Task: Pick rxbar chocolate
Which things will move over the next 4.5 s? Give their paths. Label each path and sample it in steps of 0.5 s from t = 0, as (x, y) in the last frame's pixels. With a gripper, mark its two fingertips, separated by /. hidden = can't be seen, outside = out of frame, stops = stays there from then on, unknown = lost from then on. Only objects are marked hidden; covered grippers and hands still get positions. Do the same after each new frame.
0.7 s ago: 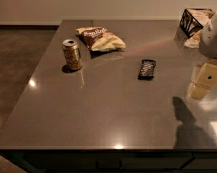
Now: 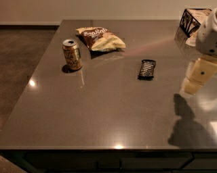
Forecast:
black rxbar chocolate bar: (147, 69) (147, 69) (147, 69) (147, 69) (147, 69) (147, 69) (147, 69) (147, 67) (149, 58) (151, 52)
robot gripper: (183, 96)/(187, 43) (168, 86)/(185, 47) (153, 77)/(182, 51) (139, 71)/(179, 58) (133, 71)/(172, 65) (133, 72)/(164, 68) (138, 72)/(158, 69) (141, 69)/(154, 66) (144, 61)/(157, 56) (145, 55)/(158, 50)

